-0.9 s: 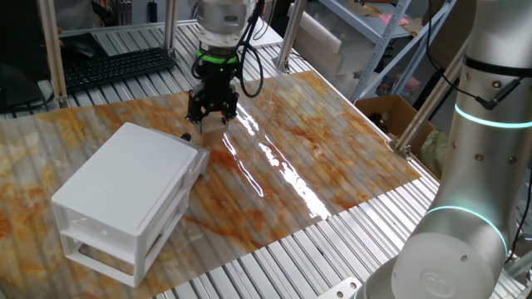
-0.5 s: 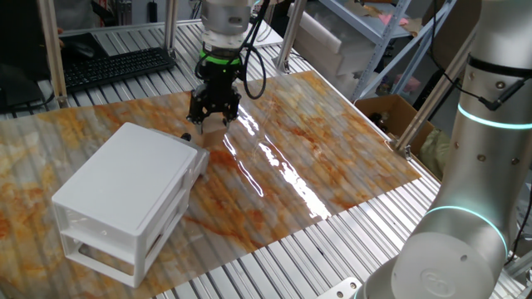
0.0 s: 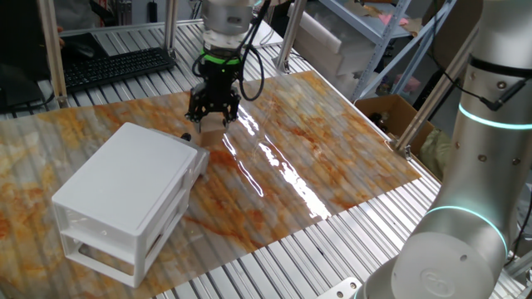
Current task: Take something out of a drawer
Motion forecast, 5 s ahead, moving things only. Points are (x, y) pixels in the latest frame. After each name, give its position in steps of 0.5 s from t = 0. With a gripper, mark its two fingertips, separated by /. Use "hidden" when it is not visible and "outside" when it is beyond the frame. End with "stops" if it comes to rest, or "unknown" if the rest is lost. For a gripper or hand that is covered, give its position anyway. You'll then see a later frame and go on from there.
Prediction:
wooden cube: (210, 131) (210, 131) (220, 133) (232, 136) (243, 144) (242, 151) (240, 156) (237, 160) (235, 169) stops
gripper: (199, 133)/(221, 133) (198, 133)/(221, 133) (201, 134)/(222, 132) (221, 139)/(241, 136) (233, 146)/(251, 141) (232, 153)/(251, 149) (230, 159)/(248, 155) (228, 163)/(246, 160) (225, 163)/(249, 160) (222, 161)/(253, 157) (230, 154)/(254, 149)

